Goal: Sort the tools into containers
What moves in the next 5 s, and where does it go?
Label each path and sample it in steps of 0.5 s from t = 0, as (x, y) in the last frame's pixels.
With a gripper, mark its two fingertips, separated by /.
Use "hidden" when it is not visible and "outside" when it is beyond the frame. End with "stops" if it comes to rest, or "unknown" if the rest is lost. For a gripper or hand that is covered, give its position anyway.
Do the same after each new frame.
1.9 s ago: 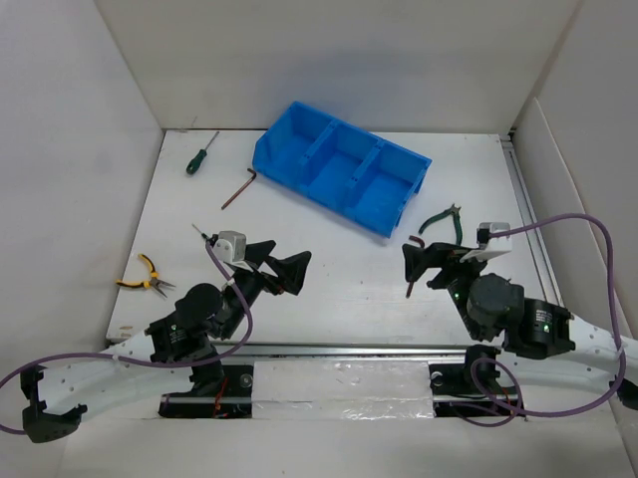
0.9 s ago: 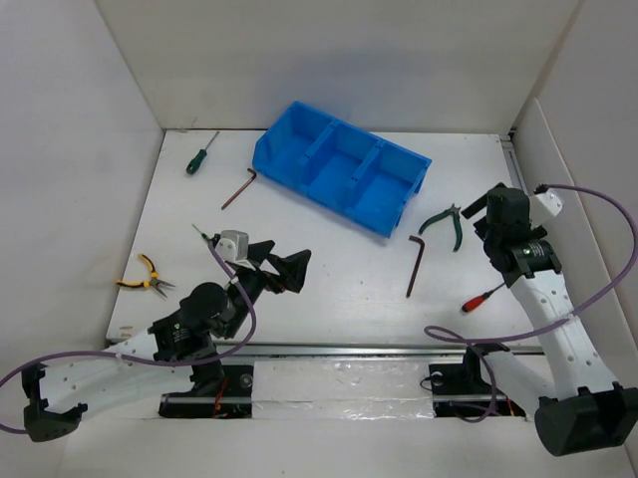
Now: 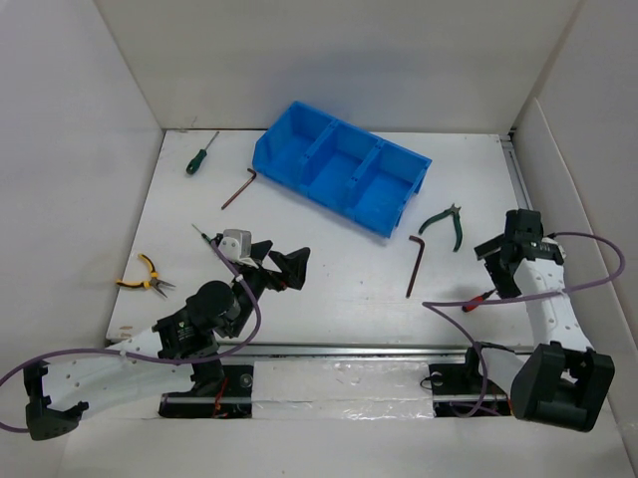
red-handled screwdriver: (485, 296) (485, 296) (482, 288) (469, 248) (424, 128) (401, 156) (395, 172) (389, 183) (377, 190) stops
robot's right gripper: (482, 261)/(499, 292) (468, 279)/(485, 304) (467, 287)/(478, 302) (467, 284)/(471, 290) (413, 134)/(419, 138) (385, 174)/(391, 177) (388, 178)/(394, 181) (384, 183)/(391, 187) (382, 179)/(390, 184) (413, 188)/(422, 193) (445, 213)/(451, 220)

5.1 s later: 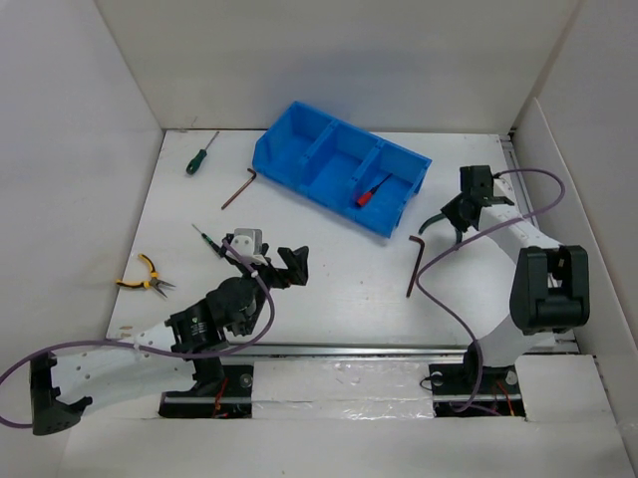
green-handled pliers: (444, 225) (444, 225) (444, 225) (444, 225) (447, 215) (444, 194) (350, 123) (329, 150) (335, 145) stops
robot's right gripper: (447, 214)/(453, 221) (456, 222)/(463, 230) (457, 223)/(465, 230) (454, 225)/(463, 230) (454, 228)/(458, 230) (459, 198)/(463, 201) (364, 130)/(368, 131) (341, 153)/(345, 154) (348, 150)/(352, 150) stops

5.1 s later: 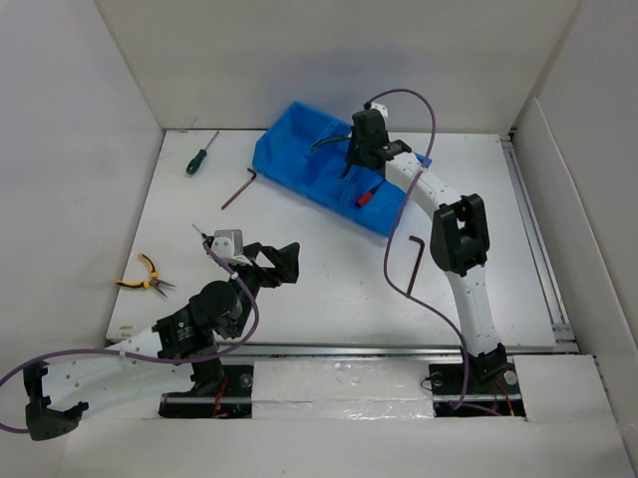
green-handled pliers: (336, 150) (338, 153) (338, 155) (340, 181) stops
robot's right gripper: (349, 155)/(353, 155) (351, 157)/(354, 158) (351, 157)/(355, 158) (352, 156)/(357, 157) (377, 153)/(383, 154) (398, 238)/(404, 241) (404, 257)/(411, 261) (419, 248)/(427, 253) (420, 250)/(429, 256) (415, 245)/(424, 251) (405, 253)/(415, 259)

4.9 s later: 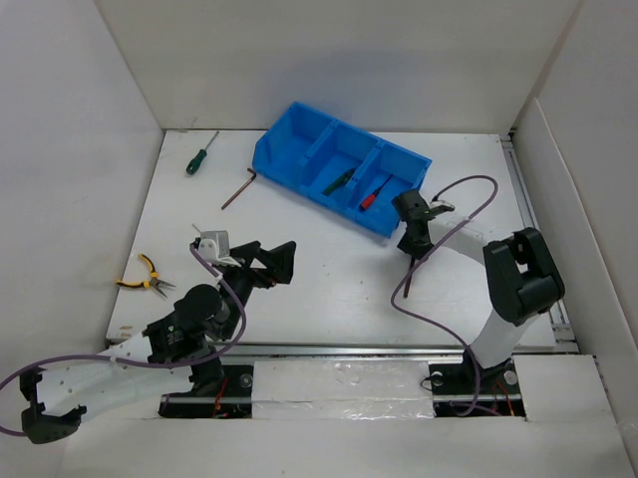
large brown hex key: (412, 266) (400, 267) (383, 271) (361, 294) (352, 297) (351, 289) (348, 291) (349, 289) (357, 281) (335, 218) (288, 128)
robot's left gripper: (259, 240)/(294, 241) (256, 242)/(290, 243) (260, 243)/(295, 244) (288, 253)/(323, 258) (304, 266)/(335, 270) (318, 270)/(345, 274) (337, 279)/(357, 283) (356, 279)/(358, 279) (363, 271)/(366, 271) (326, 181)/(329, 180) (283, 118)/(286, 118)
robot's right gripper: (409, 252)/(418, 257) (397, 261)/(406, 265) (381, 282)/(383, 283) (359, 313)/(361, 313) (353, 311)/(355, 311) (352, 305)/(354, 305) (348, 308)/(351, 308) (347, 309)/(349, 309) (344, 289)/(371, 290) (364, 292)/(388, 295) (349, 301)/(374, 302)

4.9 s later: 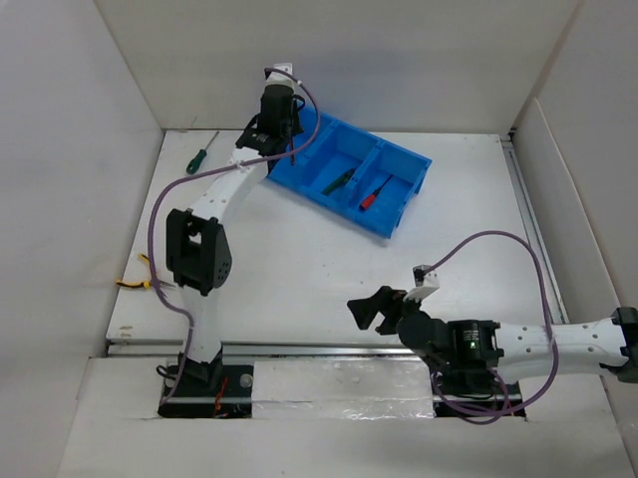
large brown hex key: (293, 128) (269, 126) (303, 152) stops
robot's left gripper: (288, 117)/(291, 117) (274, 120)/(277, 120) (289, 117)/(305, 123) (269, 117)/(291, 123) (228, 115)/(250, 123) (226, 185)/(244, 192) (228, 191)/(243, 198) (238, 194)/(240, 195) (238, 194)/(241, 195) (240, 195)/(241, 195) (239, 200)/(240, 200)

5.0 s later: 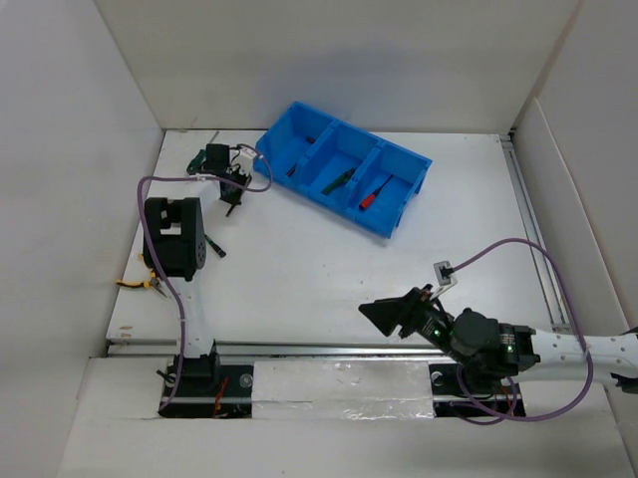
small brown hex key: (239, 195) (233, 201) (244, 184) (259, 154) (279, 152) (290, 155) stops
robot's left gripper: (239, 200)/(240, 200) (232, 205)/(234, 206) (243, 188)/(245, 188) (270, 151)/(272, 151) (286, 145)/(288, 146) (279, 136)/(294, 143) (190, 106)/(210, 109) (217, 163)/(236, 169) (205, 163)/(225, 169) (197, 158)/(219, 164) (190, 152)/(214, 156)
robot's right gripper: (359, 305)/(373, 302) (358, 306)/(372, 302) (357, 307)/(371, 303) (351, 314)/(365, 308) (365, 306)/(376, 301) (368, 303)/(380, 299) (380, 303)/(388, 298) (382, 303)/(390, 299) (373, 306)/(385, 302) stops

